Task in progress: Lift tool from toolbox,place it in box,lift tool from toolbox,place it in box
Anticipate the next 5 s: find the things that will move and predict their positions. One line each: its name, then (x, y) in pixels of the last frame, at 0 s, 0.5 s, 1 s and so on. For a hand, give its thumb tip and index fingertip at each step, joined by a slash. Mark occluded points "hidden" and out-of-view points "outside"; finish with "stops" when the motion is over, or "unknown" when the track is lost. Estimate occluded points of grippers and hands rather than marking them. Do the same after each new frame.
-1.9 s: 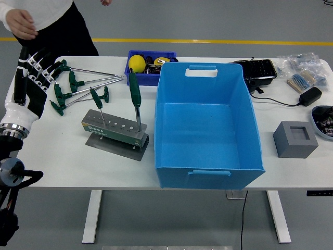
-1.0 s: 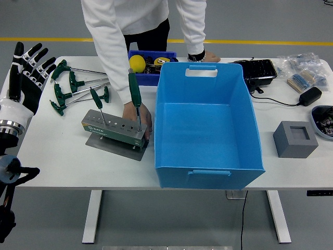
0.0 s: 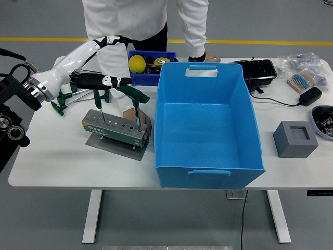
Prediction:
white and black robot hand: (131, 81)/(129, 40) (138, 110)/(142, 71) (141, 116)/(146, 84) (142, 116)/(141, 93) (141, 114)/(135, 97) (140, 111)/(133, 97) (142, 111)/(132, 98) (148, 109)/(134, 95) (151, 113)/(136, 95) (152, 110)/(136, 95) (151, 105)/(137, 94)

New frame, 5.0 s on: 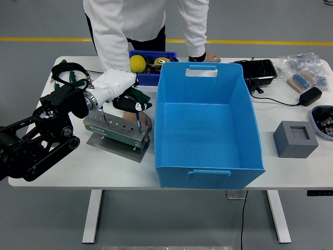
large green T-handle hex key: (135, 104) (136, 91) (140, 71) (182, 73) (216, 114) (212, 130) (207, 127) (210, 125) (213, 126) stops
white and black robot hand: (151, 105)/(137, 94) (148, 87)/(136, 74) (149, 66)/(138, 49) (191, 68)/(183, 44) (226, 111)/(221, 88) (219, 132)/(217, 111) (226, 131)/(231, 100) (199, 113)/(203, 81) (145, 110)/(144, 85) (123, 127)/(122, 105) (116, 128)/(110, 110)
human hand on the left: (150, 132)/(146, 141) (149, 130)/(146, 139) (148, 126)/(145, 136) (128, 118)/(119, 120) (124, 117)/(113, 117) (123, 116)/(113, 118) (125, 117)/(116, 119) stops

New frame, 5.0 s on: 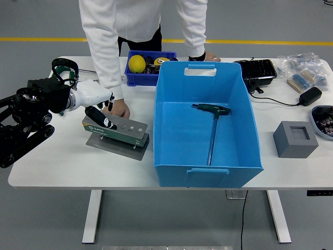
small green T-handle hex key: (99, 106) (99, 106) (99, 108) (100, 107) (98, 108) (97, 107) (99, 104) (103, 98) (108, 85) (131, 66) (175, 96)
white and black robot hand: (116, 128)/(110, 110) (112, 130)/(104, 113) (111, 131)/(101, 115) (113, 127)/(100, 113) (111, 128)/(98, 111) (111, 127)/(98, 109) (113, 120)/(101, 104) (118, 106)/(106, 92) (123, 92)/(110, 79) (142, 74)/(128, 59) (189, 104)/(174, 90)
human hand on the left: (127, 118)/(118, 119) (127, 118)/(117, 119) (125, 118)/(115, 118) (123, 116)/(114, 117) (118, 115)/(110, 117) (109, 91)/(97, 101) (85, 39)/(74, 42) outside outside outside outside
human hand on the right: (204, 64)/(220, 60) (204, 64)/(220, 60) (204, 64)/(220, 60) (204, 64)/(220, 60) (204, 64)/(220, 60) (204, 64)/(220, 60) (199, 61)/(214, 58) (174, 47)/(183, 47) (121, 34)/(128, 36) outside outside

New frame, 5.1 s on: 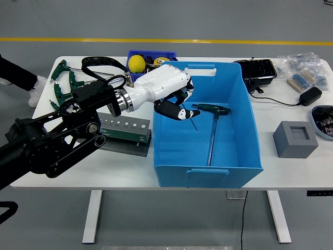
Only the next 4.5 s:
small green T-handle hex key: (184, 105) (196, 135) (205, 130) (195, 151) stops
white and black robot hand: (199, 113)/(184, 98) (204, 147)/(195, 135) (202, 140)/(210, 107) (176, 114)/(182, 85) (122, 72)/(119, 62) (93, 77)/(88, 72) (87, 81)/(82, 75) (86, 82)/(82, 77) stops

